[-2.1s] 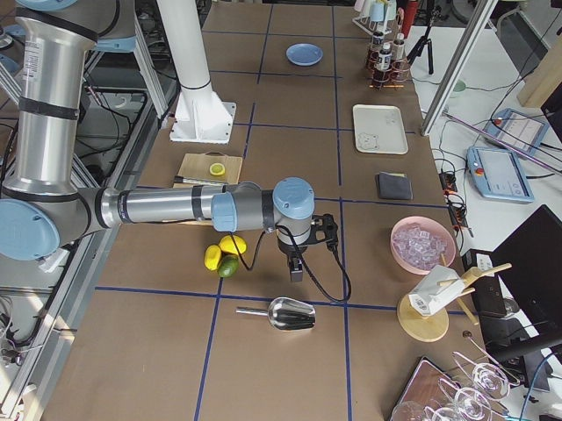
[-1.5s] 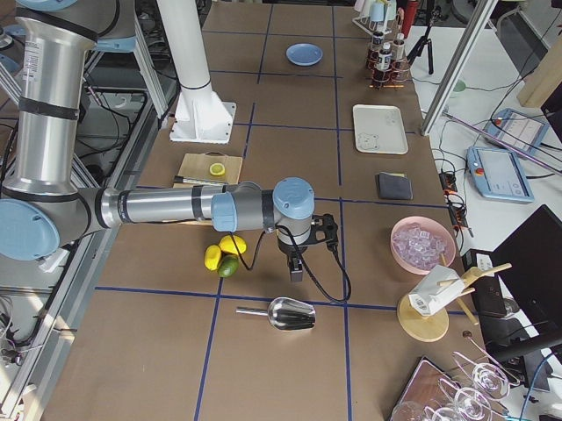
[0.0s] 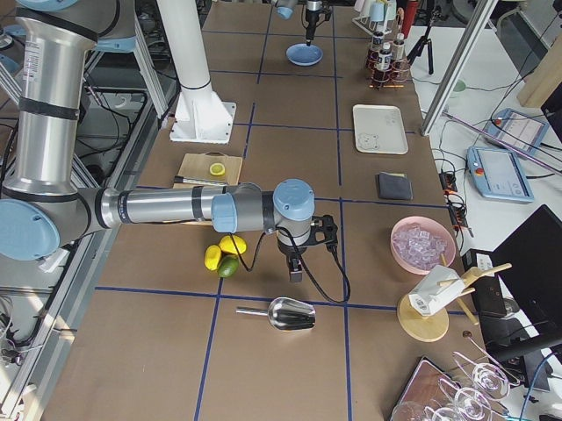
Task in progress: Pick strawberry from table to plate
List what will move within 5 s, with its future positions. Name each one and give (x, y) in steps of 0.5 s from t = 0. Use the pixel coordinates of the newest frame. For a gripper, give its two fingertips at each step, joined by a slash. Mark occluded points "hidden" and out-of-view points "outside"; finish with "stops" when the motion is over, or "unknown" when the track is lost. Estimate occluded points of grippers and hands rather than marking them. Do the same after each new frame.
blue plate: (304, 54) (304, 54) (306, 57) (313, 69) (300, 100) (291, 122) stops
left gripper: (296, 282)/(296, 277) (296, 282)/(296, 276) (297, 280)/(297, 275) (298, 277)/(298, 272) (298, 277)/(298, 272) (298, 277)/(298, 272) (298, 276)/(298, 271) (299, 275)/(299, 270) (298, 268)/(298, 263) (296, 260)/(296, 255) (292, 254)/(292, 249)
right gripper: (308, 46)/(309, 43) (308, 49)/(308, 46) (310, 49)/(310, 46) (314, 59)/(315, 57) (300, 89)/(301, 86) (291, 111)/(291, 108) (292, 112)/(292, 109) (293, 113)/(293, 110) (293, 108)/(293, 105) stops

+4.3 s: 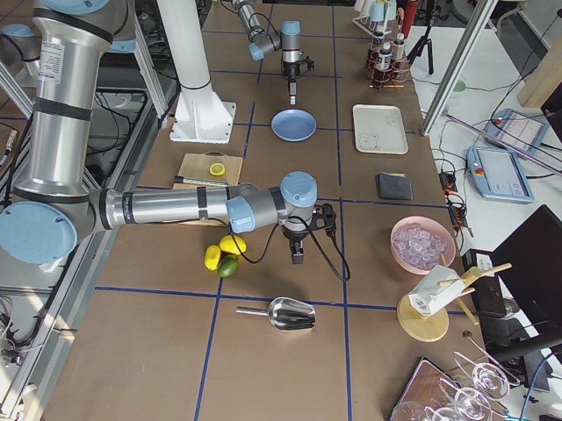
left gripper: (298, 263)/(298, 258) (294, 257)/(294, 252) (290, 251)/(290, 246) (289, 240)/(289, 236) (292, 222)/(292, 218) (295, 204)/(296, 200) (297, 179)/(299, 175) (297, 142)/(301, 139) (296, 120)/(301, 117) (293, 129)/(298, 126) (291, 138)/(295, 135)
right gripper: (292, 104)/(292, 101) (292, 104)/(292, 101) (292, 104)/(292, 101) (292, 104)/(292, 100) (292, 103)/(292, 99) (292, 102)/(292, 98) (293, 98)/(293, 94) (294, 90)/(294, 86) (295, 84)/(295, 81) stops

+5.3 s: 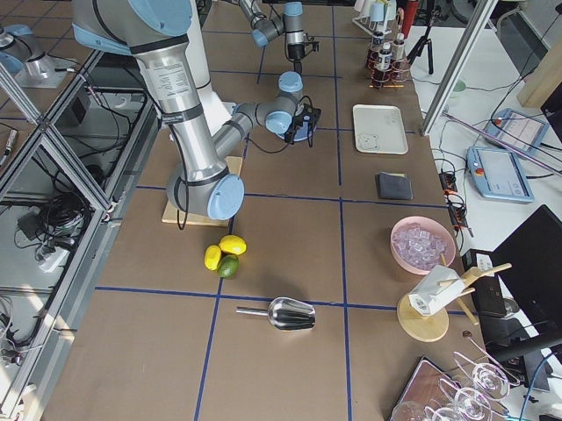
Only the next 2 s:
left gripper: (289, 144)/(293, 140) (296, 196)/(299, 192) (303, 249)/(304, 244) (308, 291)/(307, 285) (308, 312)/(307, 307)
right gripper: (298, 82)/(298, 79) (305, 57)/(305, 54) (312, 31)/(312, 28) (316, 14)/(316, 11) outside

